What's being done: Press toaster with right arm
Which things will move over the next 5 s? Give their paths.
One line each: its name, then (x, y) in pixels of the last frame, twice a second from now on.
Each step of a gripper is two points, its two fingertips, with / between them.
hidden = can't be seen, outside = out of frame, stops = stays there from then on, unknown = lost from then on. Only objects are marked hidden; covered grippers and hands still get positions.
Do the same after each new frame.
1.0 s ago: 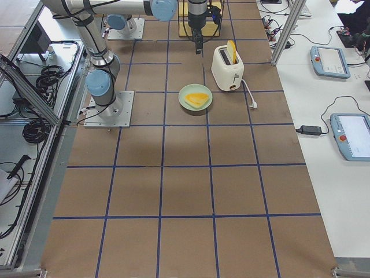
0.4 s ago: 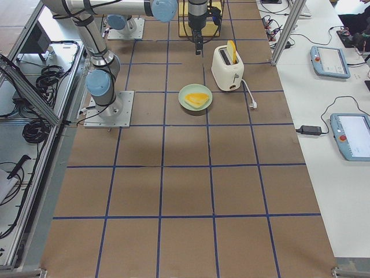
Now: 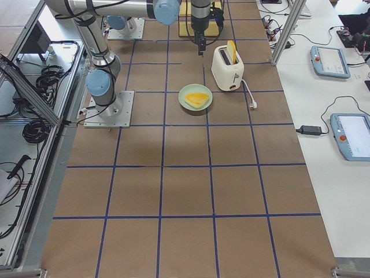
black gripper: (201, 55)/(201, 53) (216, 57)/(216, 55) (230, 66)/(230, 64) (236, 75)/(236, 74) (236, 77)/(236, 75) (237, 77)/(237, 75) (237, 78)/(237, 76) (237, 78)/(237, 77) (238, 79)/(238, 78) stops

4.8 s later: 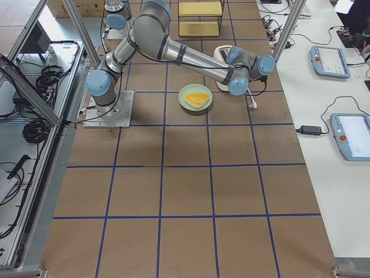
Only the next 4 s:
black gripper: (238, 85)/(238, 83) (242, 77)/(242, 75) (246, 66)/(246, 64) (239, 56)/(239, 54) (219, 47)/(219, 45) (205, 45)/(205, 43) (199, 48)/(199, 47) (198, 50)/(198, 49) (198, 52)/(198, 50)

